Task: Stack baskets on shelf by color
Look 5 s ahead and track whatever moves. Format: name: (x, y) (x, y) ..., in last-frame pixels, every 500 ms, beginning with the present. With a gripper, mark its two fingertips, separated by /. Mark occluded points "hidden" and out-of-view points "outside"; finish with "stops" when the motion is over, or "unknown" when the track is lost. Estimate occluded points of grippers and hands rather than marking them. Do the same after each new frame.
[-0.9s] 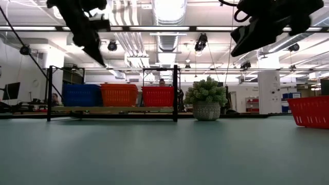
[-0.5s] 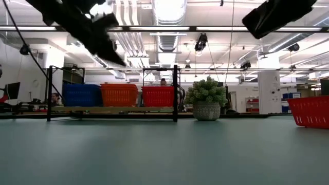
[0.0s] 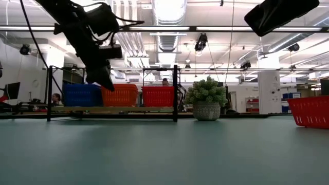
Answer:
red plastic basket: (319, 112) (319, 112) (319, 112) (319, 112) (319, 112) (322, 112) (289, 75) (207, 47) (147, 59) (158, 74) (161, 80)
robot's left gripper: (113, 88)/(113, 88) (110, 86)/(110, 86) (143, 38)/(143, 38) (145, 32)/(145, 32) (145, 31)/(145, 31) (145, 31)/(145, 31) (127, 14)/(127, 14) (118, 2)/(118, 2) outside stops
robot's right gripper: (265, 29)/(263, 30) (266, 33)/(264, 34) (274, 35)/(273, 36) outside outside outside outside (179, 30)/(179, 30) (142, 56)/(142, 56) (155, 72)/(155, 72) (156, 76)/(156, 76)

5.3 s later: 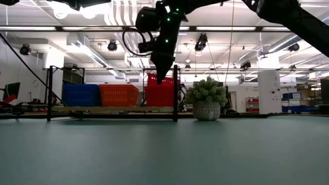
red plastic basket: (163, 84) (155, 89) (155, 94) stops
robot's left gripper: outside outside outside outside (95, 7)/(95, 7) (79, 17)/(79, 17) (83, 44)/(83, 44) (84, 57)/(84, 57) (84, 65)/(84, 65) (84, 68)/(84, 68) (84, 68)/(84, 68)
robot's right gripper: (158, 83)/(158, 83) (151, 85)/(152, 84) (148, 75)/(149, 74) (140, 56)/(140, 56) (168, 24)/(168, 24) (229, 27)/(229, 27) (248, 23)/(248, 23) (263, 26)/(263, 26) (267, 55)/(267, 55) stops

